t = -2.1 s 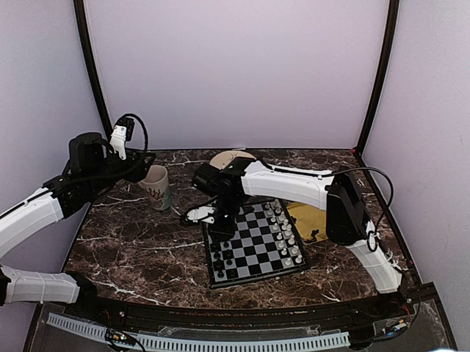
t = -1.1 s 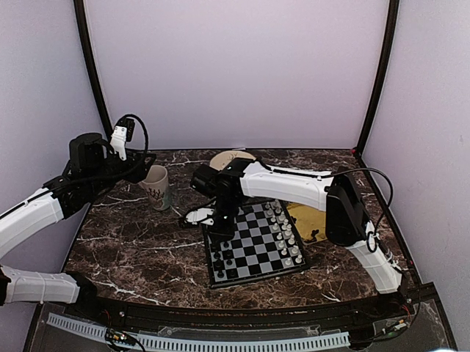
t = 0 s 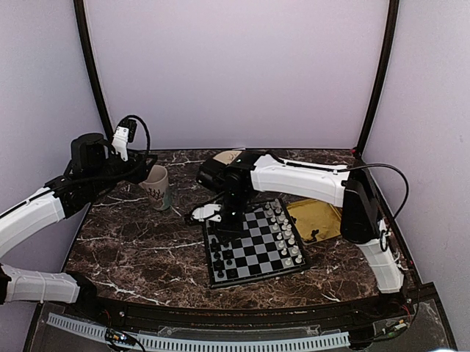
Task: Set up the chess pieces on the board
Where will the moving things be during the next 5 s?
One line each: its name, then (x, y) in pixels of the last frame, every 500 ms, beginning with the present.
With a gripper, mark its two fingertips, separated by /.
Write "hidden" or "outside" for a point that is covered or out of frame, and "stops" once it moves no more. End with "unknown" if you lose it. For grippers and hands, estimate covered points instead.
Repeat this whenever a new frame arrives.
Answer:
black chess piece: (311, 240) (311, 240) (311, 240) (311, 240) (311, 240) (311, 239) (310, 238) (305, 229) (286, 213) (258, 217) (243, 225)
robot's left gripper: (143, 153)/(156, 157) (158, 162)/(169, 167) (166, 167)/(175, 173) (166, 168)/(176, 173) (167, 168)/(177, 173) (167, 168)/(177, 173) (167, 168)/(177, 173) (169, 168)/(178, 173) (175, 170)/(184, 176) stops
robot's right gripper: (223, 244)/(223, 232) (278, 207)/(281, 198) (319, 229)/(322, 223) (314, 233)/(315, 229) (312, 240)/(312, 236) (314, 241)/(314, 236) (315, 240)/(315, 235) (308, 231)/(308, 227) (283, 209)/(284, 205) (251, 220)/(252, 217) (241, 227)/(243, 224)

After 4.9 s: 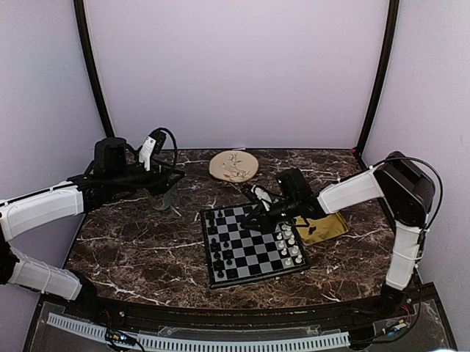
robot's left gripper: (175, 168)/(184, 174) (176, 169)/(185, 175) (209, 194)/(216, 204) (190, 183)/(199, 193) (180, 184)/(191, 194) (180, 184)/(191, 194) (181, 185)/(192, 195) (183, 189)/(194, 199) (184, 190)/(194, 200) (188, 193)/(198, 204) (209, 206)/(216, 209)
robot's right gripper: (242, 227)/(244, 223) (241, 229)/(244, 224) (262, 182)/(266, 174) (245, 219)/(251, 208) (242, 231)/(248, 221) (243, 234)/(247, 228) (241, 232)/(244, 227) (242, 232)/(246, 226) (245, 232)/(249, 227) (247, 230)/(249, 227) (245, 222)/(246, 219)

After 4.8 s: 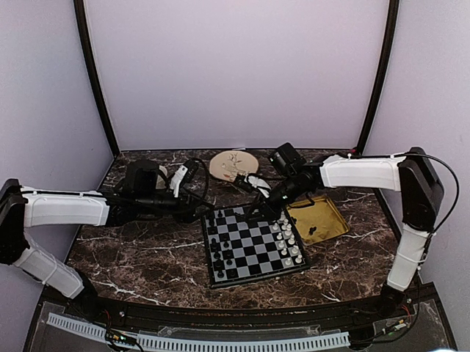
black chess piece: (242, 216) (239, 218) (239, 218) (239, 219) (235, 204) (207, 211) (209, 224) (211, 228) stops
robot's left gripper: (205, 201)/(213, 207) (219, 212)/(224, 210) (232, 218)/(235, 217) (235, 218)/(236, 217) (232, 206)/(234, 206) (202, 208)/(204, 210) (205, 225)/(207, 227) (208, 228)/(210, 230) (212, 231)/(214, 234) stops
robot's right gripper: (246, 221)/(247, 218) (244, 223)/(245, 220) (244, 223)/(245, 220) (245, 225)/(246, 222) (254, 224)/(257, 205) (275, 207)/(283, 190) (276, 207)/(281, 192) (276, 208)/(281, 192) (276, 211)/(281, 195) stops

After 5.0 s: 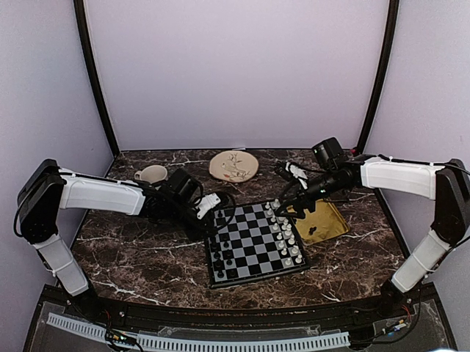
black pawn: (312, 230) (312, 230) (312, 230) (312, 230) (312, 230) (311, 230) (311, 225) (312, 224) (312, 223) (305, 209) (282, 202)
robot's left gripper: (211, 229)/(215, 234) (207, 200)/(213, 208) (243, 190)/(249, 198) (285, 210)/(292, 217) (272, 207)/(279, 215) (248, 205)/(256, 213) (249, 205)/(257, 213) (248, 206)/(256, 214) (247, 209)/(255, 217) (252, 206)/(260, 213) (260, 201)/(267, 202)
robot's right gripper: (276, 214)/(280, 198) (291, 196)/(296, 186) (325, 199)/(332, 193) (339, 205)/(345, 200) (316, 225)/(322, 219) (310, 232)/(316, 226) (312, 228)/(318, 222) (314, 225)/(319, 220) (315, 225)/(317, 223) (306, 208)/(308, 206) (282, 205)/(283, 203)

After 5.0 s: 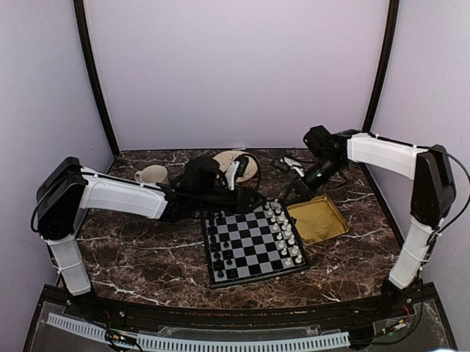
black pawn: (283, 202) (277, 204) (276, 205) (276, 205) (265, 205) (244, 206) (227, 214) (220, 219) stops
robot's left gripper: (259, 201)/(266, 201) (268, 203)/(272, 203) (270, 205)/(274, 205) (272, 206)/(273, 206) (265, 207)/(266, 207) (237, 202)/(238, 203) (223, 217)/(225, 219) stops
robot's right gripper: (283, 204)/(284, 203) (277, 207)/(278, 205) (276, 208)/(277, 207) (276, 209)/(276, 207) (282, 209)/(283, 204) (300, 221)/(303, 214) stops

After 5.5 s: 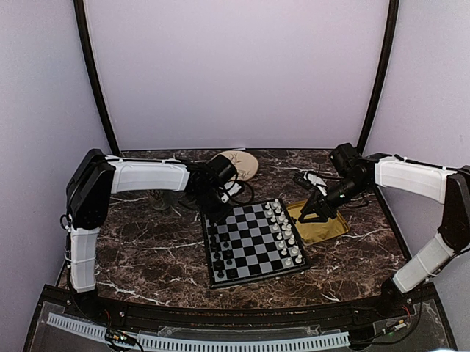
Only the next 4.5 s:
black pawn: (294, 220) (294, 220) (294, 220) (294, 220) (294, 220) (294, 220) (294, 220) (294, 220) (296, 214) (300, 205)
robot's left gripper: (221, 217)/(223, 219) (220, 217)/(223, 219) (222, 204)/(227, 207) (239, 194)/(244, 199) (244, 193)/(249, 198) (244, 196)/(249, 201) (242, 200)/(248, 204) stops
robot's right gripper: (300, 221)/(302, 213) (300, 221)/(302, 213) (306, 195)/(309, 188) (305, 215)/(309, 210) (295, 215)/(300, 211) (293, 219)/(297, 215) (294, 219)/(299, 214) (293, 220)/(297, 216) (293, 219)/(297, 216) (299, 215)/(301, 212)

